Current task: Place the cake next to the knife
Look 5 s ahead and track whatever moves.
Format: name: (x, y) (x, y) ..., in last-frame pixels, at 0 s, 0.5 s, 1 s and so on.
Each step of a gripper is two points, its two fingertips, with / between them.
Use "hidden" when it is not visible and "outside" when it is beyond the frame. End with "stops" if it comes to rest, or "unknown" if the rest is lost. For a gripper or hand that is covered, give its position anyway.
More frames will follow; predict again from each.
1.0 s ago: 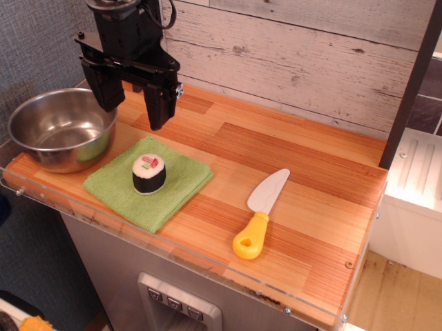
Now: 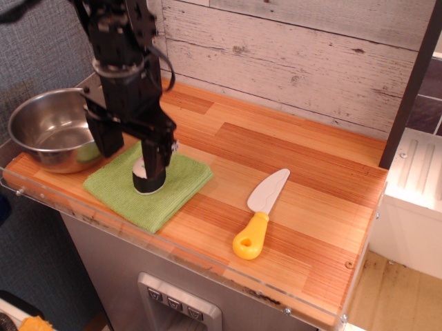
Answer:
toy sushi roll: (149, 174) (149, 174) (152, 176) (195, 177) (266, 193) (285, 215) (294, 232) stops
black robot gripper: (113, 152)/(155, 175) (124, 169)/(163, 192) (135, 178)/(156, 191) (177, 180)/(196, 193) (247, 194)/(267, 210) (263, 213)/(285, 234) (272, 226)/(298, 252) (241, 170)/(281, 203) (175, 112)/(220, 134) (142, 116)/(189, 133) (142, 116)/(189, 133)

